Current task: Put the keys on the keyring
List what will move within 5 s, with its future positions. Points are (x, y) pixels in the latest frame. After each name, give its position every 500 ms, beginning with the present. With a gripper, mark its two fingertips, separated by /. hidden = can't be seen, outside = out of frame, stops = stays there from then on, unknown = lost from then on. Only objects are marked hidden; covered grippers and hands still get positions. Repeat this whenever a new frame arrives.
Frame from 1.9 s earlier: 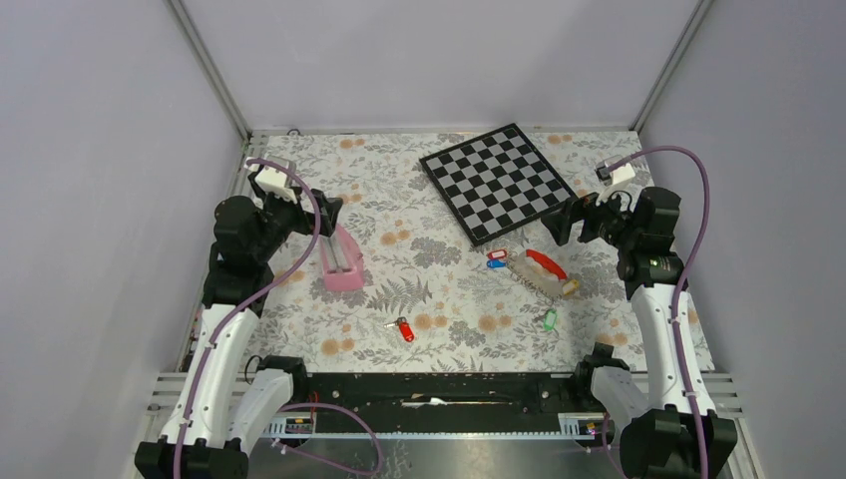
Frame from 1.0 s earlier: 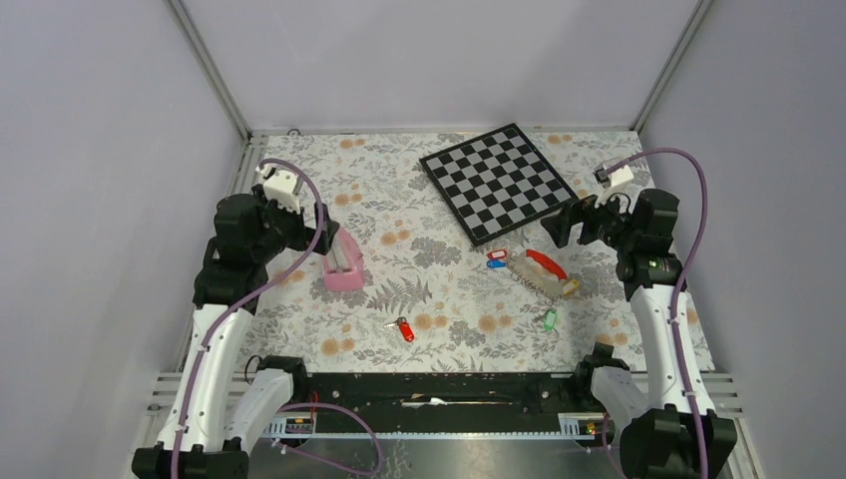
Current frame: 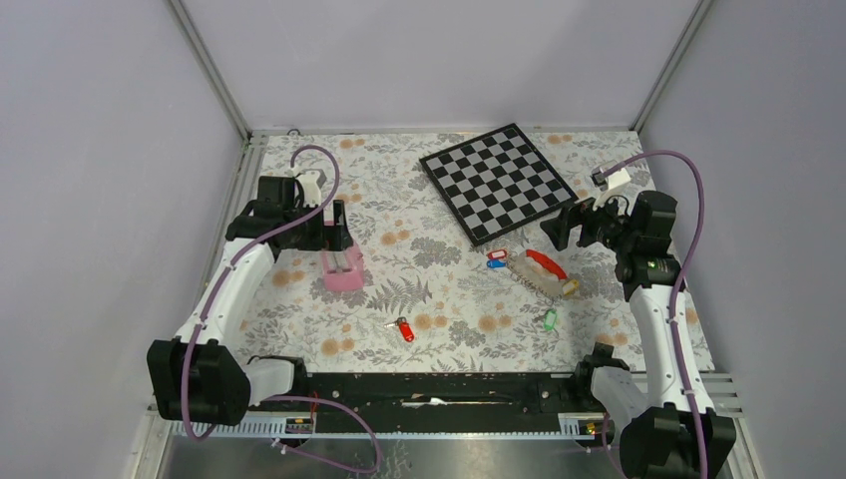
pink metronome: (341, 259) (341, 256) (341, 228) (339, 212) (338, 210) stops
metal keyring with red handle and tags: (539, 273) (539, 273) (539, 273) (539, 273) (539, 273) (539, 273) (539, 274) (539, 275) (525, 275) (502, 274) (479, 273)
robot's left gripper: (318, 241)/(352, 242) (323, 237)/(346, 239) (323, 209)/(343, 210) (313, 188)/(344, 190) (311, 159)/(347, 171) (367, 204)/(391, 229) (380, 215)/(401, 241) (380, 219)/(401, 246) (381, 221)/(402, 249) (400, 231)/(415, 261) (449, 224)/(451, 244)
robot's right gripper: (542, 222)/(574, 208) (543, 222)/(574, 208) (543, 223)/(574, 209) (544, 233)/(575, 218) (533, 282)/(546, 268) (525, 293)/(534, 281) (509, 286)/(517, 271) (512, 278)/(516, 269) (511, 266)/(511, 266) (495, 253)/(495, 253) (477, 253)/(477, 253)

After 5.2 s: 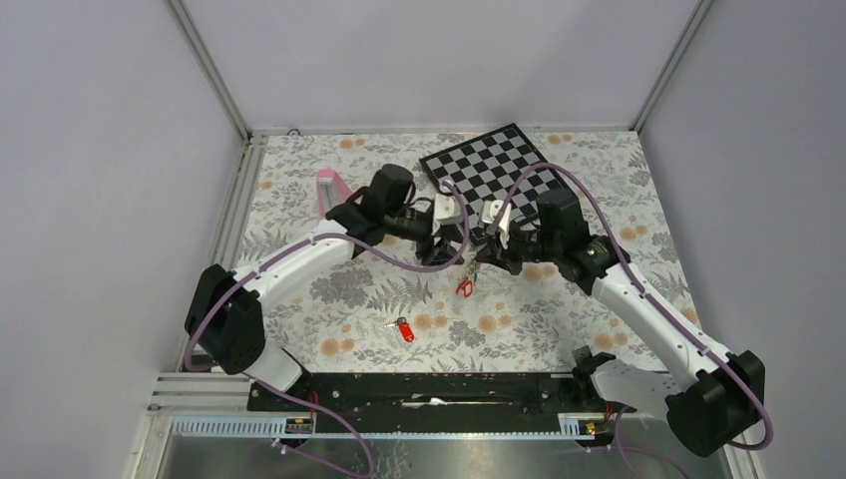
robot's left gripper: (465, 242)/(465, 261) (476, 264)/(476, 272) (473, 262)/(472, 278) (462, 244)/(461, 264) (470, 239)/(469, 256) (472, 249)/(471, 257) (473, 257)/(473, 260) (475, 260)/(475, 260) (467, 262)/(467, 262) (471, 265)/(471, 265) (473, 265)/(473, 265)

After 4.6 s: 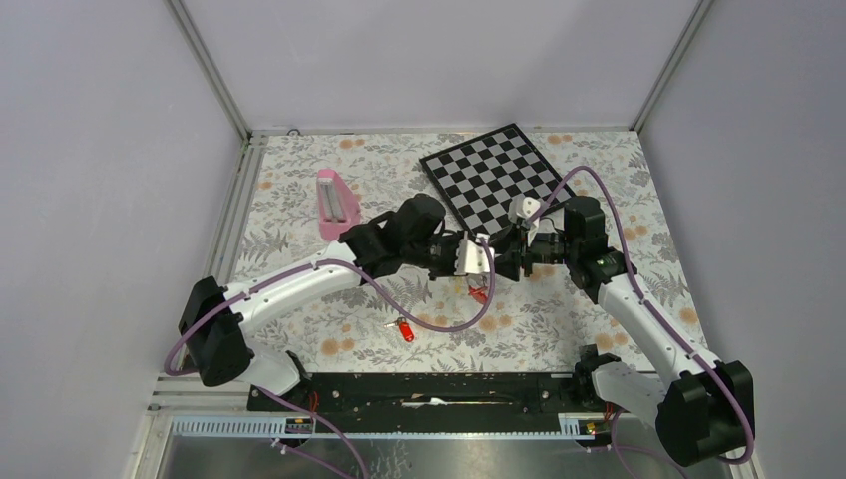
metal keyring with red handle and tags: (477, 284) (473, 284) (472, 282) (471, 282) (466, 268) (466, 261) (467, 265) (469, 266) (469, 269) (460, 274) (457, 284)
robot's left gripper: (473, 267)/(473, 267) (474, 266)/(474, 266) (475, 264)/(475, 264) (474, 261)/(474, 262) (463, 241)/(464, 260) (463, 239)/(462, 249) (466, 240)/(465, 248) (467, 244)/(467, 247) (467, 250)/(467, 250) (462, 259)/(462, 259) (461, 276)/(461, 276)
robot's right gripper: (479, 266)/(482, 251) (478, 265)/(480, 254) (477, 265)/(478, 259) (475, 263)/(475, 263) (471, 245)/(471, 245) (468, 240)/(468, 240) (468, 242)/(468, 242) (469, 242)/(469, 242) (470, 246)/(470, 246) (474, 268)/(474, 259) (470, 269)/(470, 259)

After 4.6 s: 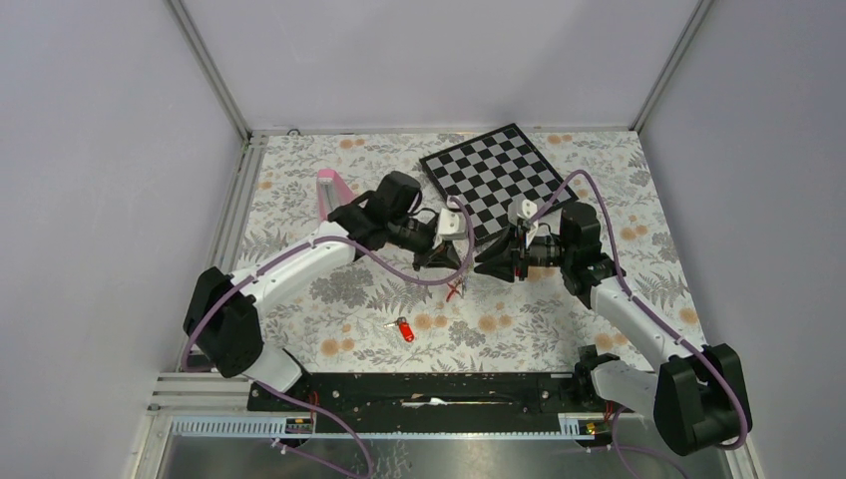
metal keyring with red handle and tags: (459, 279) (456, 286) (453, 292) (446, 306) (439, 317) (445, 315) (458, 308) (461, 294) (455, 254) (427, 216) (411, 206)
robot's left gripper: (461, 266)/(461, 266) (462, 275)/(462, 275) (463, 273)/(463, 273) (448, 293)/(448, 293) (437, 309)/(437, 309) (450, 298)/(450, 298) (457, 291)/(457, 291) (457, 279)/(457, 279) (452, 236)/(452, 236) (420, 196)/(420, 196) (405, 190)/(405, 190)
robot's right gripper: (474, 268)/(474, 259) (469, 270)/(470, 261) (467, 272)/(468, 264) (472, 274)/(472, 265) (473, 278)/(473, 269) (473, 278)/(473, 270) (474, 276)/(474, 268) (476, 269)/(476, 260) (473, 271)/(473, 262) (444, 308)/(442, 298) (415, 329)/(413, 321)

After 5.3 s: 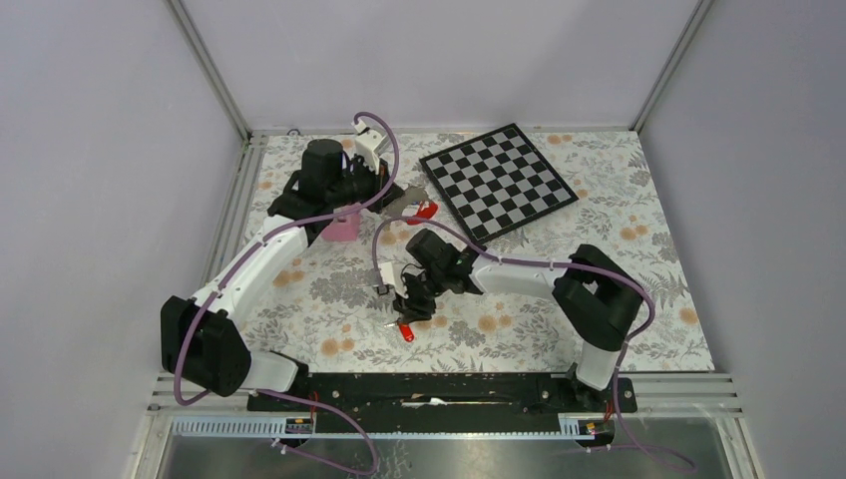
key with red tag: (403, 328) (403, 328) (403, 328) (400, 329) (399, 329) (399, 329) (398, 329) (398, 329) (404, 324) (414, 315) (425, 306)
robot's right gripper: (403, 323)/(401, 311) (405, 330)/(403, 320) (406, 327)/(405, 321) (404, 323)/(404, 322) (404, 321)/(404, 321) (403, 322)/(403, 320) (404, 324)/(403, 322) (403, 324)/(402, 321) (402, 324)/(402, 322) (402, 323)/(402, 323) (409, 302)/(409, 302)

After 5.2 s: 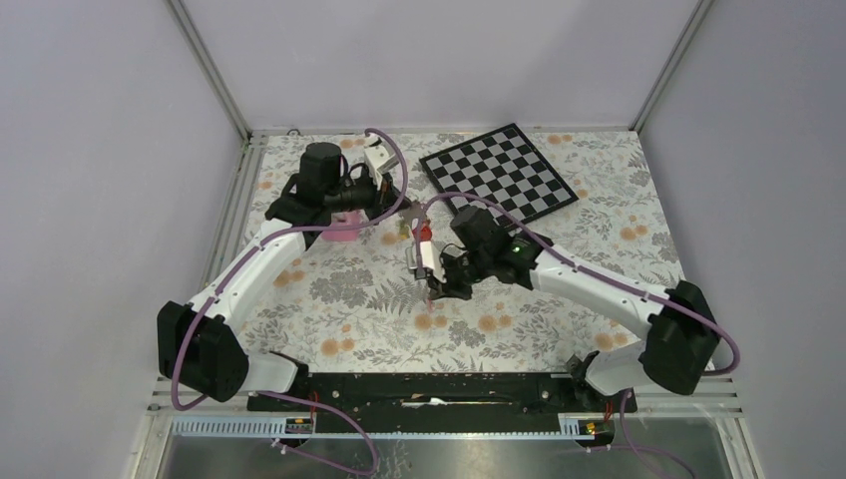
metal keyring with red handle and tags: (416, 221) (435, 270) (443, 293) stops
key with red tag: (430, 302) (464, 290) (469, 290) (459, 289) (456, 290) (455, 291) stops
robot's left gripper: (412, 203)/(412, 203) (437, 251)/(437, 251) (442, 277)/(442, 277) (443, 285)/(443, 285) stops
robot's right gripper: (431, 296)/(431, 296) (469, 284)/(469, 284) (474, 282)/(474, 282) (461, 283)/(461, 283) (456, 284)/(456, 284) stops

